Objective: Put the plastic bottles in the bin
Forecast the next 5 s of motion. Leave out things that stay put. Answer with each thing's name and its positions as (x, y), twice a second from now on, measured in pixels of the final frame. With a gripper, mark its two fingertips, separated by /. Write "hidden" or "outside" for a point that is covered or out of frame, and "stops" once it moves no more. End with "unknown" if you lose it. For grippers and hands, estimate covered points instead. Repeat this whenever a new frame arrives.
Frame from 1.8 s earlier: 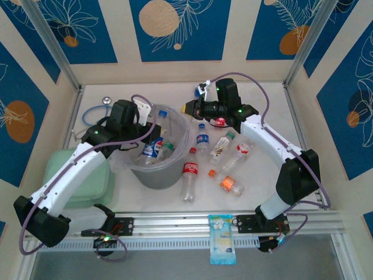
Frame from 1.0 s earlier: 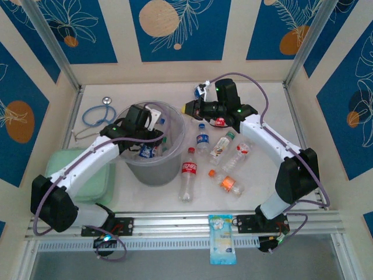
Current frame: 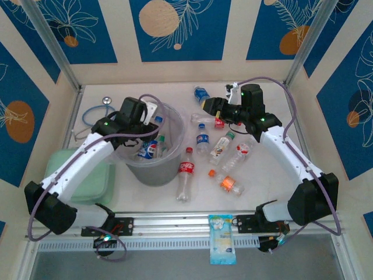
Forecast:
grey bin with clear liner: (150, 142) (155, 140) (157, 137) stops
clear bottle with white cap and red-white label: (238, 156) (238, 156) (238, 156) (240, 153) (244, 150) (248, 146) (231, 120) (187, 114) (173, 118) (170, 123) (171, 125)
Pepsi bottle with blue cap: (150, 143) (152, 140) (155, 138) stops
clear bottle with green cap: (160, 149) (164, 146) (167, 144) (168, 143) (167, 143) (167, 142) (167, 142) (167, 142) (167, 142) hidden hidden
robot's left gripper: (147, 126)/(155, 130) (149, 132)/(153, 133) (155, 126)/(159, 127) (152, 124)/(164, 127) (145, 116)/(162, 122) (145, 114)/(162, 121) (169, 106)/(183, 117) (148, 101)/(164, 109) (126, 111)/(143, 113) (137, 99)/(152, 102) (156, 106)/(165, 108)
robot's right gripper: (203, 106)/(211, 110) (215, 106)/(224, 111) (240, 118)/(250, 126) (248, 139)/(261, 151) (243, 142)/(253, 152) (257, 131)/(263, 137) (239, 100)/(244, 102) (191, 96)/(196, 94) (171, 102)/(177, 99) (169, 117)/(181, 111) (191, 103)/(205, 100)

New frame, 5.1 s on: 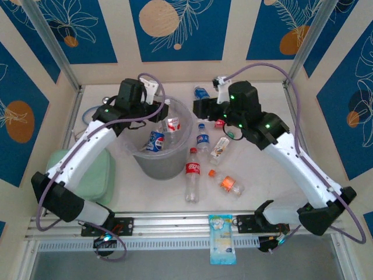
Coca-Cola bottle with red cap: (192, 176) (192, 176) (192, 176) (192, 176) (192, 176) (191, 176) (190, 174) (203, 161) (217, 147) (227, 136) (213, 133)
robot's left gripper: (157, 106)/(166, 108) (166, 110)/(169, 111) (171, 109)/(172, 109) (165, 109)/(171, 111) (154, 111)/(169, 117) (151, 106)/(167, 112) (148, 116)/(163, 121) (148, 118)/(164, 123) (149, 110)/(165, 115) (163, 100)/(178, 105) (178, 94)/(191, 98)
robot's right gripper: (195, 103)/(209, 100) (196, 115)/(209, 114) (204, 113)/(216, 116) (227, 126)/(241, 134) (215, 135)/(225, 139) (192, 159)/(203, 162) (186, 160)/(198, 163) (186, 160)/(196, 163) (202, 147)/(209, 150) (237, 119)/(242, 121) (212, 116)/(216, 114)

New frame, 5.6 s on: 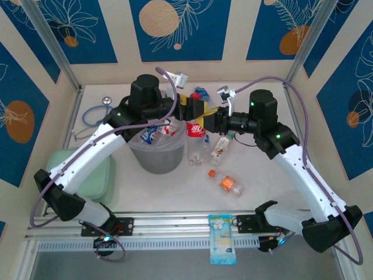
grey bin with clear liner: (155, 132) (155, 132) (155, 132) (155, 132) (156, 132) (160, 132) (164, 131) stops
clear bottle with white cap and red-white label: (168, 127) (168, 127) (168, 127) (168, 127) (169, 126) (172, 123) (175, 120) (176, 119) (176, 119) (179, 118) (180, 117)
Coca-Cola bottle with red cap: (196, 131) (196, 123) (179, 97) (150, 77) (145, 97) (148, 107) (151, 116) (153, 121) (152, 120) (155, 122) (154, 123)
Pepsi bottle with blue cap: (153, 131) (153, 131) (153, 131) (153, 131) (154, 131) (159, 130) (163, 130) (164, 130) stops
robot's left gripper: (195, 101)/(207, 104) (199, 99)/(203, 101) (188, 69)/(193, 71) (143, 40)/(151, 42) (150, 86)/(156, 89) (150, 91)/(156, 93) (154, 99)/(160, 100) (156, 101)/(162, 103) (148, 101)/(158, 105) (156, 106)/(160, 108) (152, 108)/(160, 110)
robot's right gripper: (199, 118)/(202, 115) (199, 115)/(202, 112) (214, 115)/(227, 109) (231, 124)/(246, 121) (235, 127)/(249, 125) (234, 128)/(248, 126) (233, 127)/(246, 126) (232, 126)/(246, 126) (231, 126)/(245, 127) (231, 126)/(245, 127) (239, 121)/(251, 131)

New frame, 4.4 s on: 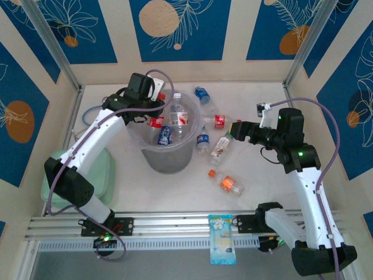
clear bottle with white cap and red-white label: (179, 118) (180, 117) (180, 117) (180, 117) (180, 117) (180, 117) (180, 117) (180, 117) (180, 117) (181, 118) (183, 125)
Coca-Cola bottle with red cap: (216, 121) (216, 121) (216, 121) (216, 121) (218, 120) (229, 113) (240, 106) (243, 99) (214, 100) (182, 113) (178, 124)
robot's left gripper: (156, 105)/(161, 107) (154, 107)/(160, 109) (147, 106)/(162, 111) (154, 112)/(169, 118) (157, 119)/(172, 125) (155, 120)/(170, 126) (154, 117)/(171, 124) (145, 108)/(164, 116) (121, 120)/(139, 122) (128, 127)/(142, 127) (130, 126)/(144, 127)
robot's right gripper: (231, 126)/(245, 127) (236, 123)/(250, 130) (241, 122)/(249, 137) (239, 119)/(244, 134) (237, 117)/(241, 131) (238, 120)/(240, 127) (254, 106)/(255, 111) (281, 80)/(286, 83) (234, 73)/(239, 71) (187, 87)/(192, 83) (177, 106)/(182, 103)

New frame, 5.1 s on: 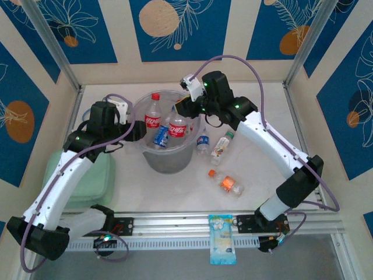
Coca-Cola bottle with red cap: (178, 125) (177, 126) (180, 127) (182, 129) (184, 129) stops
water bottle with blue label and white cap: hidden hidden hidden hidden (206, 101) (205, 101) (205, 101) (221, 99) (239, 97) (253, 109) (259, 143)
robot's right gripper: (177, 106)/(181, 103) (176, 105)/(181, 103) (193, 111)/(207, 108) (196, 95)/(205, 93) (195, 101)/(201, 100) (221, 93)/(236, 94) (211, 100)/(228, 99) (201, 110)/(215, 110) (214, 111)/(223, 111) (254, 132)/(264, 135) (253, 156)/(262, 160)

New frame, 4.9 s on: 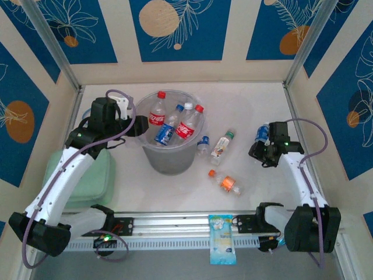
water bottle with blue label and white cap: (261, 142) (251, 153) (249, 155) (241, 140) (231, 121) (222, 102) (174, 106) (157, 115) (160, 119) (165, 122) (170, 124)
robot's right gripper: (254, 154)/(264, 158) (248, 147)/(268, 157) (252, 136)/(267, 145) (250, 141)/(260, 146) (261, 122)/(270, 128) (248, 76)/(256, 77) (168, 87)/(175, 82) (152, 99)/(160, 96) (152, 105)/(161, 103) (159, 104)/(175, 99) (163, 99)/(171, 96)

